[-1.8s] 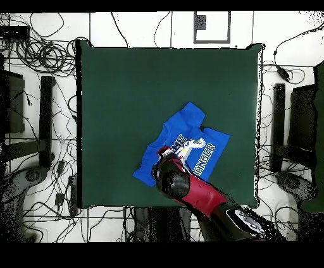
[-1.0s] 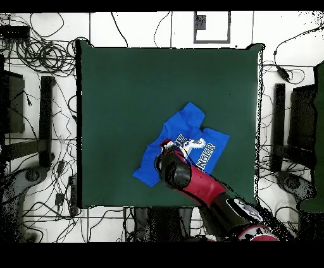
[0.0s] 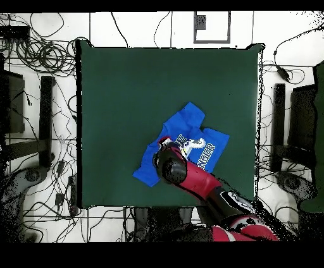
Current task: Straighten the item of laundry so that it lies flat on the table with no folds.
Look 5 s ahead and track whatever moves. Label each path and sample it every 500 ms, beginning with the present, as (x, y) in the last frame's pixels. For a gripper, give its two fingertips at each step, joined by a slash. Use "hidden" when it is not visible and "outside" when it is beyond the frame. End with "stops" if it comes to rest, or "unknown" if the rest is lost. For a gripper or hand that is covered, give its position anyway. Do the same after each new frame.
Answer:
gripper: (168, 137)/(173, 145) (168, 135)/(173, 143) (168, 135)/(173, 142) (167, 135)/(172, 142) (167, 134)/(173, 141) (167, 133)/(173, 140) (167, 133)/(173, 140) (167, 133)/(173, 140) (167, 133)/(173, 140) (168, 133)/(173, 140) (167, 129)/(172, 137)

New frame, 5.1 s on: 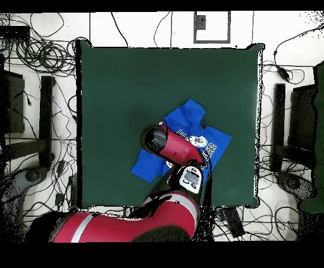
blue printed T-shirt: (182, 146) (180, 139) (179, 137) (178, 135) (177, 134) stops
gripper: (167, 131)/(172, 138) (164, 119)/(169, 127) (162, 113)/(167, 121) (162, 111)/(167, 119) (163, 107)/(168, 115) (163, 101)/(168, 109) (164, 99)/(169, 106) (164, 99)/(169, 106) (162, 100)/(168, 107) (156, 103)/(161, 110) (151, 109)/(157, 117)

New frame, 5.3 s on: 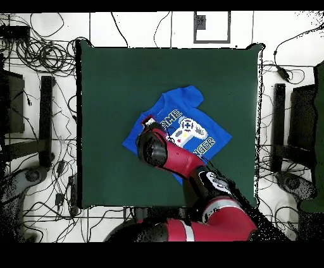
gripper: (154, 116)/(159, 123) (154, 120)/(160, 127) (151, 124)/(156, 130) (146, 132)/(152, 139) (145, 135)/(151, 142) (140, 135)/(146, 142) (134, 135)/(140, 142) (135, 133)/(140, 140) (136, 127)/(141, 135) (133, 124)/(138, 131) (134, 124)/(140, 132)

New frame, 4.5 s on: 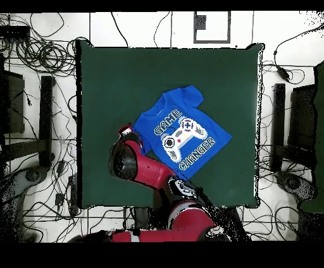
gripper: (133, 124)/(138, 131) (135, 124)/(140, 132) (135, 125)/(140, 132) (134, 125)/(139, 132) (134, 125)/(139, 132) (134, 125)/(139, 132) (134, 125)/(139, 132) (129, 120)/(135, 128) (129, 116)/(134, 123) (129, 122)/(134, 129) (129, 126)/(135, 133)

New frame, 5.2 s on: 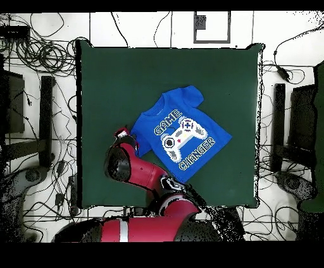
gripper: (129, 126)/(134, 133) (129, 125)/(134, 132) (132, 120)/(138, 128) (144, 114)/(149, 122) (149, 115)/(154, 123) (147, 113)/(152, 121) (147, 105)/(152, 114) (154, 95)/(159, 104) (161, 85)/(165, 94) (171, 76)/(176, 85) (178, 71)/(183, 80)

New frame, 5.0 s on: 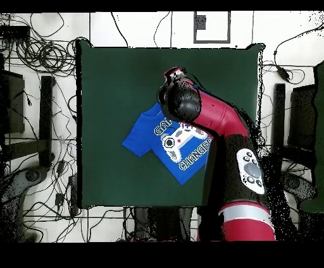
gripper: (179, 70)/(184, 80) (183, 69)/(188, 78) (181, 73)/(187, 81) (181, 73)/(187, 81) (182, 72)/(187, 81) (181, 74)/(186, 83) (185, 68)/(190, 77) (189, 61)/(195, 71) (194, 59)/(200, 69) (197, 61)/(203, 71) (196, 71)/(201, 79)

